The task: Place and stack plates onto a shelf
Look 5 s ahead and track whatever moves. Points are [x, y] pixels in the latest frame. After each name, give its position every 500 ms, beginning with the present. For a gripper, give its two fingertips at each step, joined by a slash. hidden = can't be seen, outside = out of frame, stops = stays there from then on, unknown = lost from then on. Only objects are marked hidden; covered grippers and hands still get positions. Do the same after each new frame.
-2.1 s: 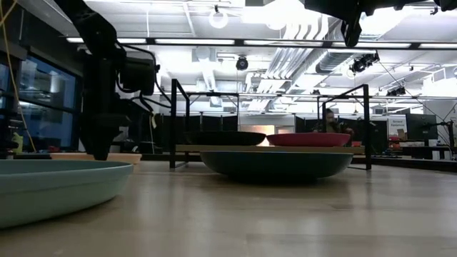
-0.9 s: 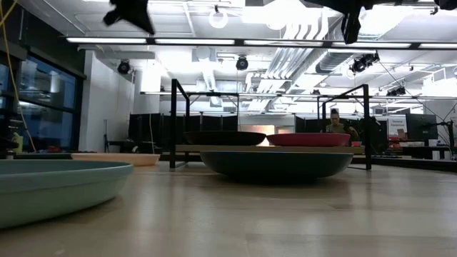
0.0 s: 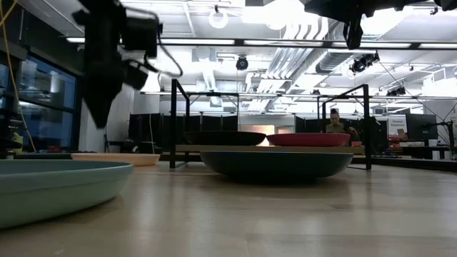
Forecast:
orange plate: [115, 159] [114, 159] [118, 125] [124, 69] [216, 26] [240, 99] [224, 122] [224, 124] [225, 130] [226, 135] [226, 135]
robot's left gripper: [101, 127]/[103, 126] [109, 158]/[111, 160] [101, 147]/[101, 147] [136, 57]/[136, 57] [224, 14]/[224, 14] [241, 93]/[241, 93] [228, 117]/[228, 117] [226, 117]/[226, 117] [227, 102]/[230, 100] outside outside
robot's right gripper: [305, 9]/[305, 9] [305, 10]/[305, 10] [305, 10]/[305, 10] [305, 8]/[305, 8] outside [307, 7]/[307, 7] [308, 13]/[308, 13] [309, 17]/[309, 17] [309, 13]/[309, 14] outside/[308, 15] [318, 12]/[321, 39]

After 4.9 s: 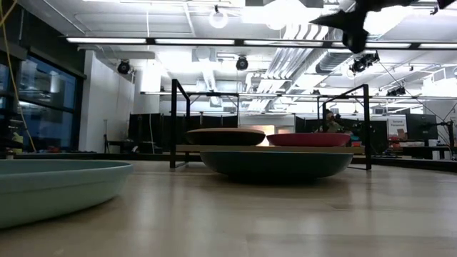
dark teal plate: [276, 164] [276, 164] [269, 164] [276, 163] [302, 112] [308, 106] [308, 114] [308, 128] [308, 130] [307, 134] [307, 135]
robot's right gripper: outside/[308, 20] [333, 107]/[353, 122] [319, 163]/[341, 174] [320, 164]/[321, 164] [342, 97]/[342, 97] [346, 112]/[346, 112] [343, 124]/[343, 124] [342, 124]/[344, 126] [336, 110]/[347, 122] [318, 74]/[326, 87] [308, 11]/[309, 29]

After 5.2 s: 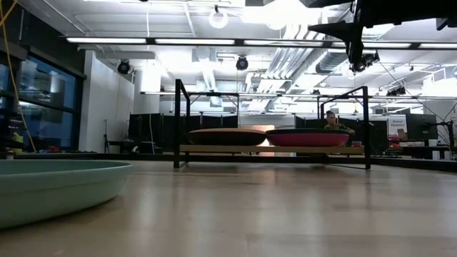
light green plate: [39, 189] [39, 189] [39, 189] [39, 189] [39, 189] [39, 189] [40, 189] [184, 177] [244, 139] [246, 95] [232, 105]
robot's right gripper: [309, 10]/[309, 27] [309, 8]/[309, 26] [309, 3]/[308, 21] outside/[288, 17] [245, 45]/[251, 68] [161, 91]/[186, 111] [116, 168]/[148, 177] [247, 150]/[248, 150] [339, 132]/[339, 132] [286, 92]/[286, 92] [276, 104]/[276, 104]

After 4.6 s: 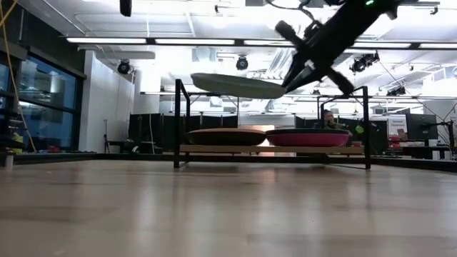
light green plate: [239, 86] [231, 109] [226, 122] [225, 129] stops
robot's right gripper: [282, 91]/[282, 91] [269, 109]/[269, 109] [262, 123]/[262, 123] [256, 116]/[264, 123] [267, 82]/[275, 91] [258, 20]/[261, 36] [255, 13]/[258, 29] outside/[254, 16] [303, 14]/[303, 38] [446, 70]/[440, 88] outside

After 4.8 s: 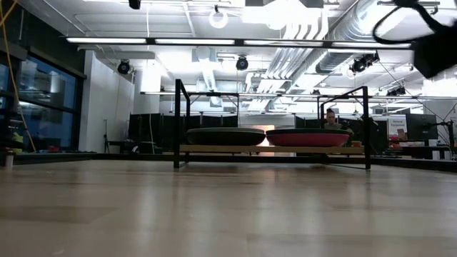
cream plate: hidden hidden hidden hidden hidden hidden [272, 86] [286, 97] [298, 106] [302, 111] [303, 117]
robot's right gripper: outside outside outside outside outside outside [342, 88]/[342, 88] [331, 102]/[331, 102] [333, 107]/[333, 107] [334, 110]/[334, 110] [335, 117]/[335, 117]

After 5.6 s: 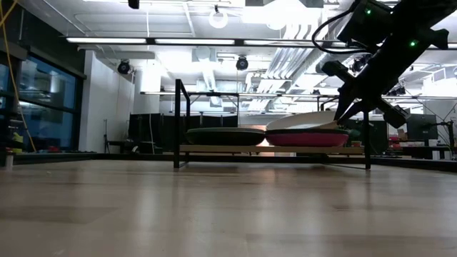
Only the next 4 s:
cream plate: [303, 124] [305, 118] [306, 120] [306, 133] stops
robot's left gripper: outside outside outside outside outside outside outside [132, 5]/[132, 5] [117, 16]/[117, 16]
robot's right gripper: [337, 121]/[337, 121] [338, 113]/[338, 113] [342, 113]/[342, 114] [339, 109]/[348, 117] [309, 50]/[314, 62] outside outside outside outside

